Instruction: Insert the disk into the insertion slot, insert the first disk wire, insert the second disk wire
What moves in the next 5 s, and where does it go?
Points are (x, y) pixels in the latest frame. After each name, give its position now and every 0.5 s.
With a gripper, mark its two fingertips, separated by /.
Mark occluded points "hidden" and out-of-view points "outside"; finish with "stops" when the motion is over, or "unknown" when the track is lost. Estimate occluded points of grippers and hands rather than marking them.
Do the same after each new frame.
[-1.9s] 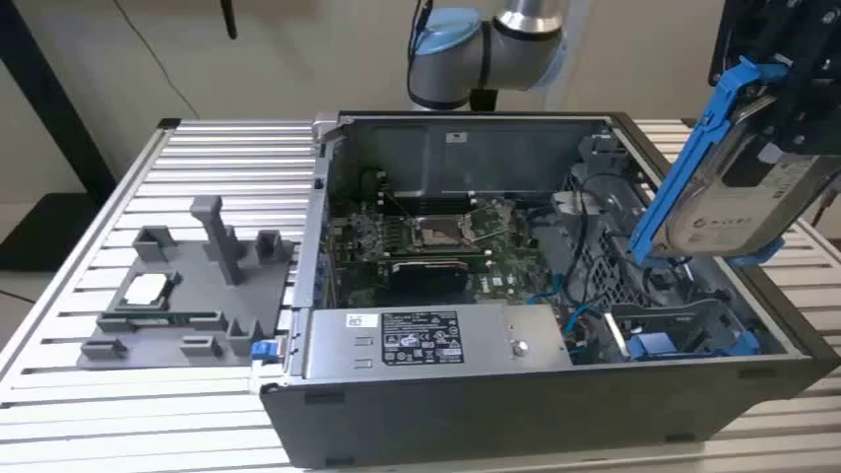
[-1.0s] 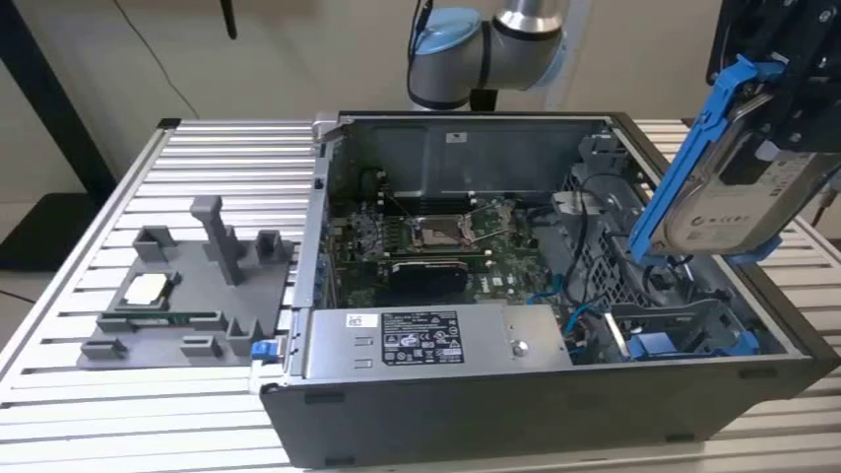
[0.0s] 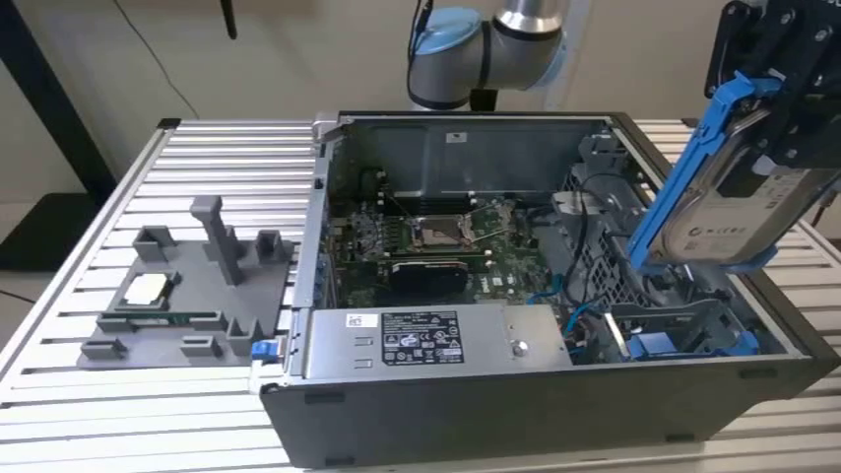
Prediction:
hard disk in blue caddy: (749, 183) (748, 192) (747, 201) (745, 210) (744, 220) (742, 228) (736, 238) (730, 247) (726, 254) (720, 260) (715, 264)
gripper: (712, 172)/(731, 191) (713, 179)/(733, 199) (717, 190)/(737, 211) (717, 202)/(737, 224) (715, 213)/(735, 235) (713, 219)/(732, 241) (708, 227)/(727, 249) (704, 235)/(722, 257) (702, 242)/(719, 264) (700, 247)/(717, 269) (695, 251)/(712, 273)

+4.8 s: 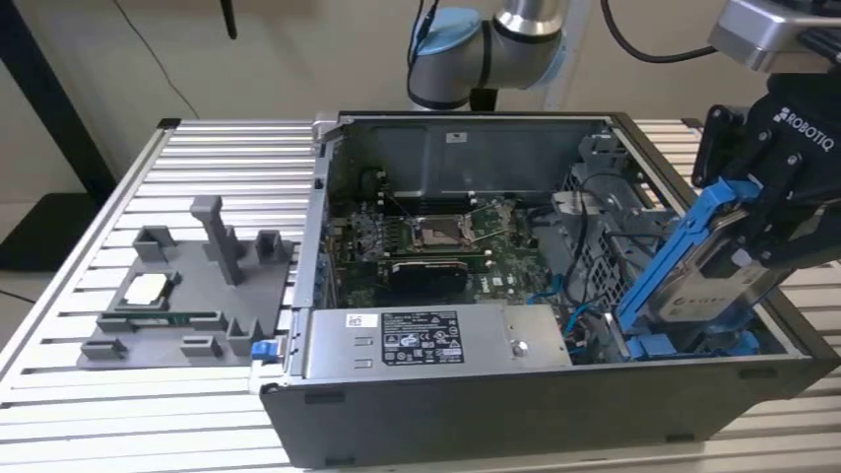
hard disk in blue caddy: (716, 264) (714, 265) (710, 267) (704, 271) (698, 277) (695, 280) (672, 311) (641, 353) stops
gripper: (697, 250)/(714, 272) (693, 251)/(710, 273) (692, 251)/(709, 272) (687, 255)/(703, 276) (681, 261)/(696, 282) (679, 264)/(694, 285) (678, 262)/(696, 287) (674, 254)/(702, 293) (673, 251)/(702, 290) (670, 244)/(698, 282) (671, 239)/(699, 276)

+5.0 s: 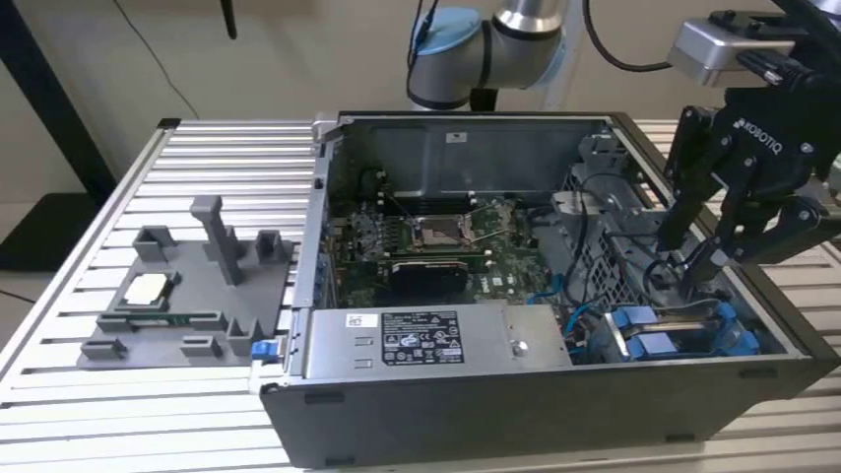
gripper: (671, 239)/(699, 276) (662, 227)/(689, 262) (662, 224)/(688, 258) (660, 228)/(686, 262) (660, 230)/(687, 264) (660, 230)/(687, 265) (662, 235)/(683, 261) (665, 240)/(679, 257) stops

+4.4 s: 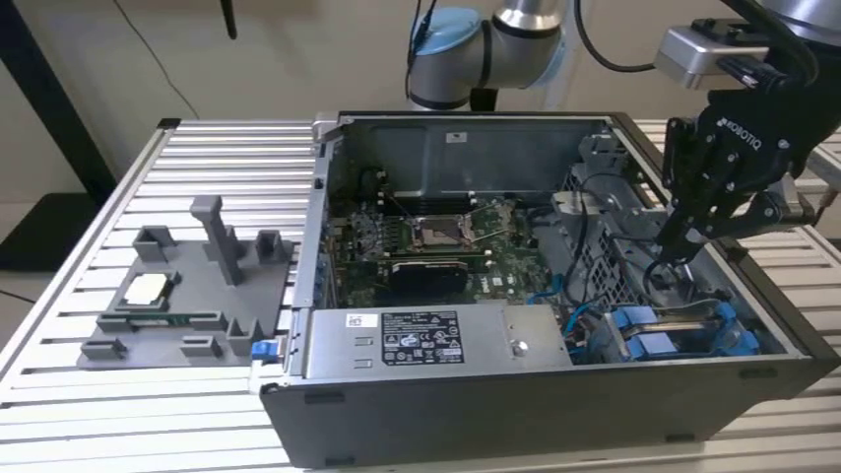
black disk wire with connector: (635, 246) (638, 247) (640, 248) (643, 249) (646, 251) (649, 253) (650, 254) (650, 254) (650, 255) (653, 257) (656, 260)
gripper: (669, 245)/(674, 252) (669, 245)/(674, 252) (670, 249)/(676, 257) (672, 255)/(678, 262) (678, 260)/(684, 268) (683, 266)/(690, 273) (686, 269)/(692, 276) (686, 269)/(692, 276) (686, 270)/(693, 277) (687, 276)/(693, 283) (688, 283)/(695, 291)

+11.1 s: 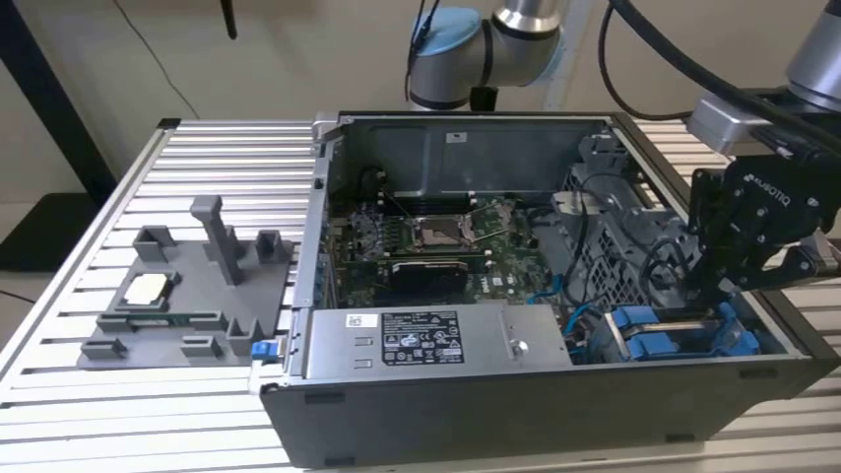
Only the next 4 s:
gripper: (697, 287)/(709, 301) (697, 287)/(709, 301) (700, 282)/(713, 296) (702, 277)/(714, 291) (703, 274)/(715, 288) (703, 274)/(715, 288) (705, 272)/(717, 286) (709, 266)/(722, 280) (710, 265)/(723, 279)

